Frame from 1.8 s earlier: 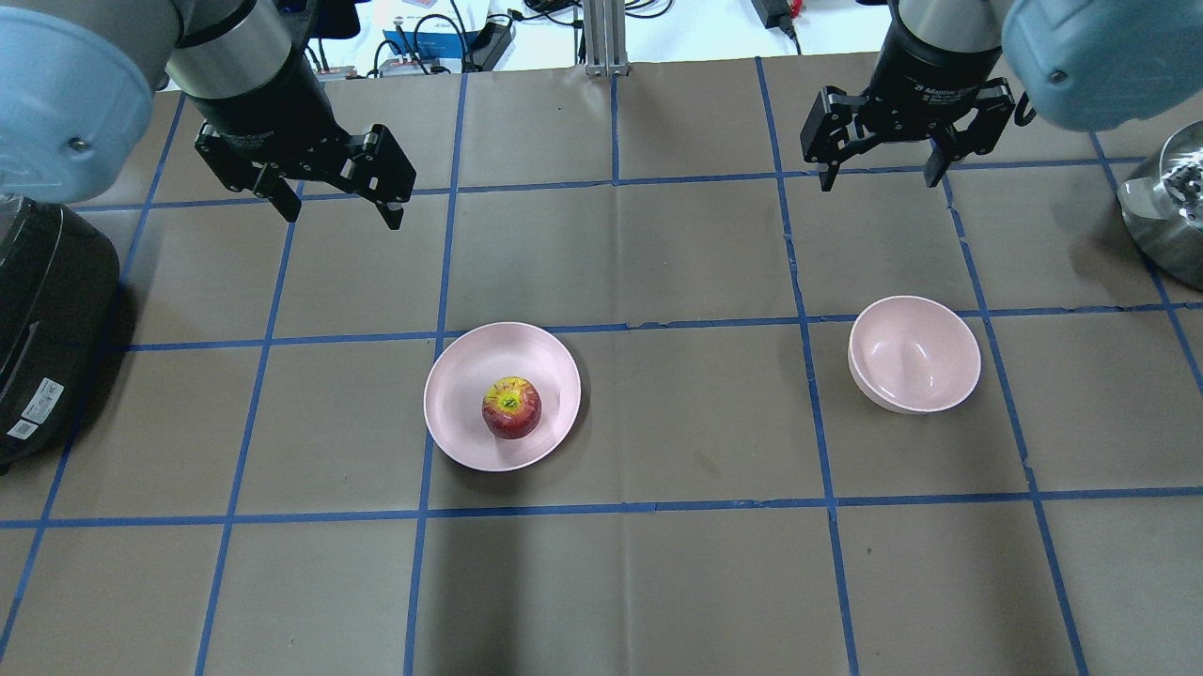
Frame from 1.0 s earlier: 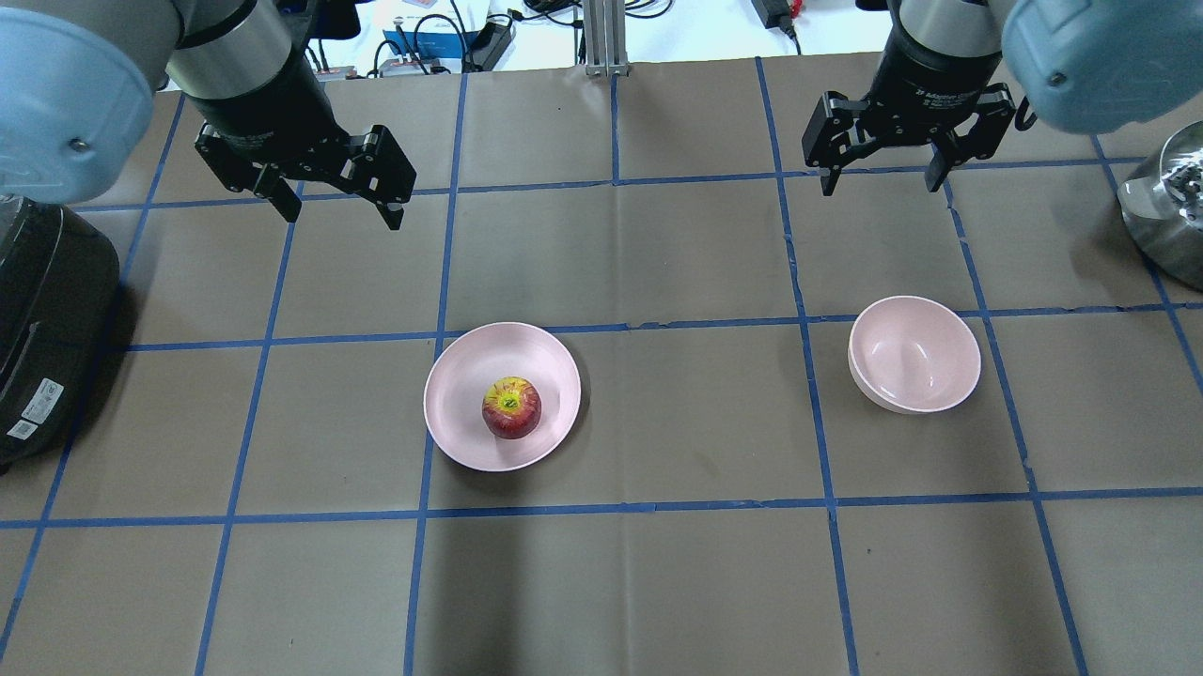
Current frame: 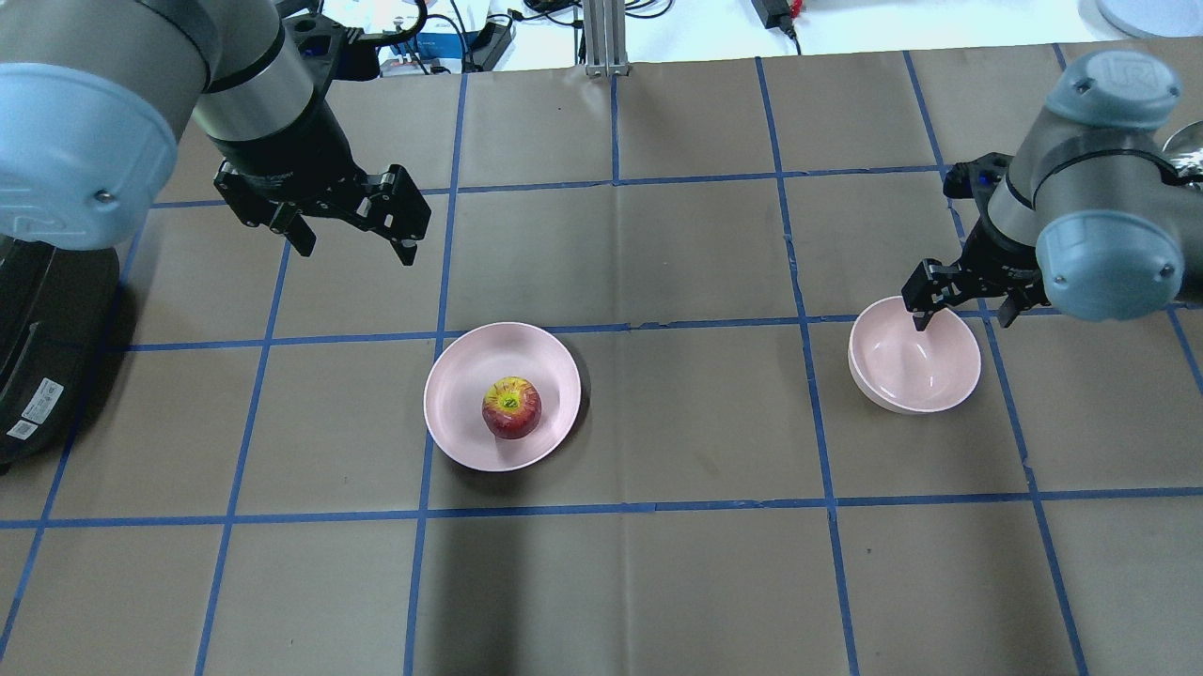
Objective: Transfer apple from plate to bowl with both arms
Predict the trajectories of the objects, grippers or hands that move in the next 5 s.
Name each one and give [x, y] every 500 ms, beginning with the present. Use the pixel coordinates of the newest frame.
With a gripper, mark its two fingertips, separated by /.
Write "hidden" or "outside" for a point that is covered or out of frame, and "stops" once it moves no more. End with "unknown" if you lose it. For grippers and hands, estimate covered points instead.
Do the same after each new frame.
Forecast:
red-yellow apple: [511, 407] [511, 407] [511, 407] [511, 407] [511, 407] [511, 407] [511, 407] [511, 407] [512, 407] [514, 401] [542, 381]
pink bowl: [914, 355] [913, 355] [907, 356] [845, 332] [758, 331] [735, 339] stops
robot's left gripper: [317, 250]/[409, 258] [343, 307]/[429, 314] [402, 346]/[482, 351] [442, 373]/[518, 376] [458, 397]/[531, 397] [477, 404]/[548, 403] [482, 394]/[552, 395] [486, 389]/[554, 392] [488, 387]/[550, 391] [497, 391]/[539, 393] [502, 365]/[546, 365]
robot's right gripper: [920, 321]/[997, 320] [935, 360]/[991, 360] [961, 364]/[967, 364] [904, 338]/[908, 338] [812, 339]/[815, 340] [780, 342]/[800, 347] [781, 274]/[849, 292] [835, 194]/[919, 211] [854, 187]/[944, 201] [871, 181]/[963, 193] [852, 176]/[946, 185]

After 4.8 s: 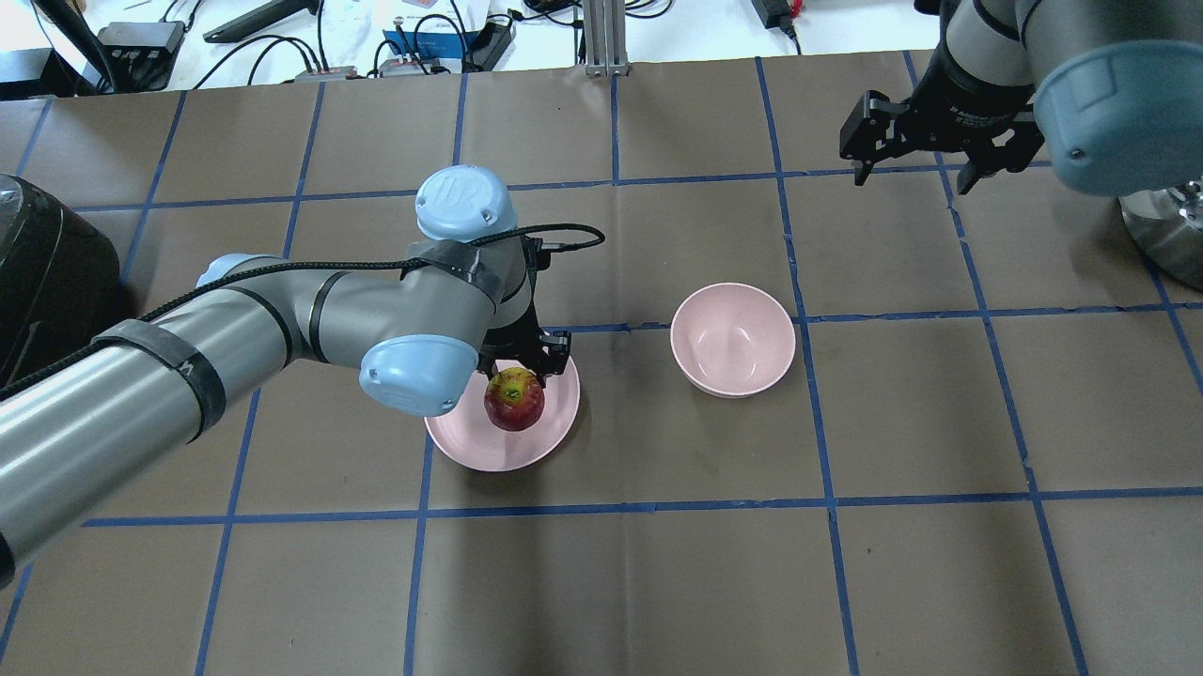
red-yellow apple: [515, 398] [582, 357] [648, 318] [708, 328] [722, 340] stops
robot's left gripper: [498, 379]/[541, 381] [532, 340]/[576, 335] [620, 306]/[664, 294] [685, 316]/[728, 302] [694, 329]/[736, 316] [690, 327]/[747, 308] [677, 301]/[747, 280] [578, 250]/[656, 236] [393, 238]/[485, 233] [338, 271]/[433, 268] [337, 273]/[432, 269]
robot's right gripper: [863, 176]/[956, 186] [845, 176]/[939, 184] [840, 175]/[934, 181] [839, 176]/[931, 182] [850, 181]/[943, 187] [854, 185]/[946, 190] [848, 182]/[942, 188] [840, 183]/[933, 189] [837, 181]/[930, 188] [829, 181]/[921, 189] [814, 182]/[907, 189]

